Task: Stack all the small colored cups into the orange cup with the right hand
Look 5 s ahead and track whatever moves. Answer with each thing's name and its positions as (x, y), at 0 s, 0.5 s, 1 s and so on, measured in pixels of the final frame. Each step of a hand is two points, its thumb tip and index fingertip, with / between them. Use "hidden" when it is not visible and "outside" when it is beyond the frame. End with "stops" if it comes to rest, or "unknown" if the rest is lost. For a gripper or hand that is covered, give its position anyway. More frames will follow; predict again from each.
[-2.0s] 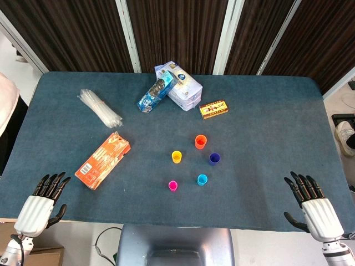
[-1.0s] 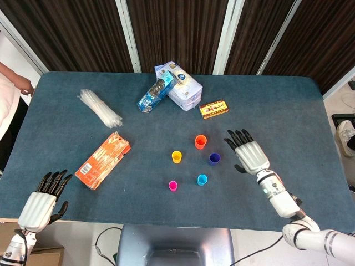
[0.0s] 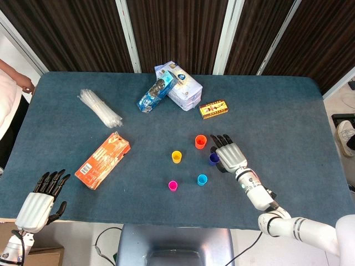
purple cup: (214, 159) (214, 144) (206, 136) (201, 140) hidden (201, 140) (201, 140) hidden (201, 140) (201, 140) hidden
yellow cup: (176, 157) (176, 157) (176, 157) (176, 157) (176, 157) (176, 157) (177, 157) (188, 139) (205, 134) (202, 138) hidden
right robot hand: (217, 164)/(211, 151) (215, 150)/(212, 137) (209, 142)/(205, 130) (207, 145)/(202, 127) (194, 156)/(186, 132) (184, 162)/(177, 145) (178, 162)/(173, 150) (187, 145)/(185, 133) (204, 139)/(202, 128) (199, 146)/(195, 132) (192, 162)/(182, 137)

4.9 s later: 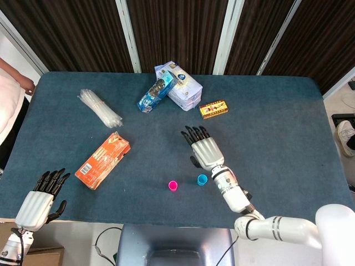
light blue cup: (202, 180) (202, 180) (202, 180) (203, 176) (201, 147) (202, 138) stops
right robot hand: (191, 157)/(181, 132) (199, 180)/(186, 159) (203, 185)/(192, 169) (204, 181)/(197, 169) (201, 152)/(198, 140) (202, 143)/(200, 132) (202, 146)/(196, 126) (192, 175)/(179, 152) (183, 192)/(170, 175) (178, 190)/(170, 178) (177, 188)/(170, 177)

